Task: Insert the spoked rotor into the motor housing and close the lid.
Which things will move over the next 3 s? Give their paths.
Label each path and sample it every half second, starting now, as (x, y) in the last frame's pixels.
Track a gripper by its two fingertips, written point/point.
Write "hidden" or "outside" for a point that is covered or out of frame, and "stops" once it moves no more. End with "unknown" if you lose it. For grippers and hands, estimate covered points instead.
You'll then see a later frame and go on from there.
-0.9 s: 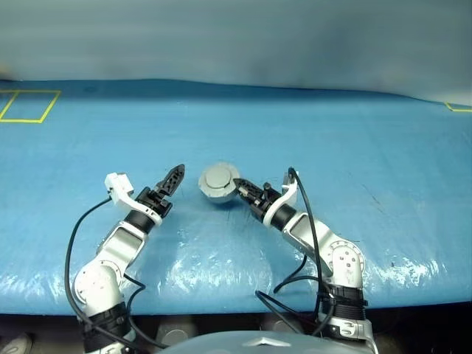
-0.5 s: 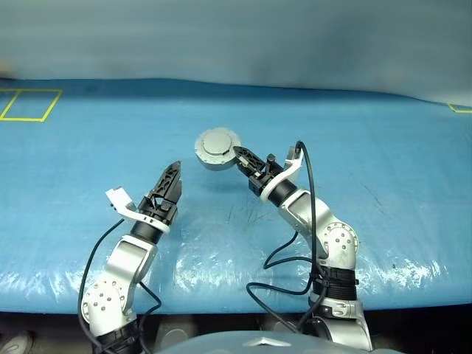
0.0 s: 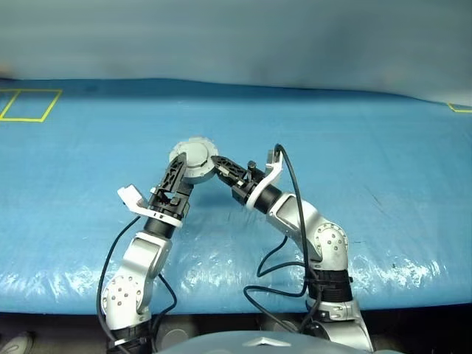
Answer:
round gray motor housing: (194, 160) (194, 167) (189, 157) (198, 143) (200, 145) (191, 155) (197, 154)
left gripper: (184, 153)/(187, 170) (190, 158)/(191, 173) (188, 147)/(188, 160) (199, 134)/(199, 146) (206, 134)/(205, 144) (163, 196)/(186, 198) (158, 194)/(190, 204)
right gripper: (212, 156)/(213, 169) (210, 163)/(212, 174) (220, 181)/(237, 179) (228, 198)/(255, 183) (229, 200)/(257, 184) (227, 207)/(253, 191) (233, 211)/(261, 194)

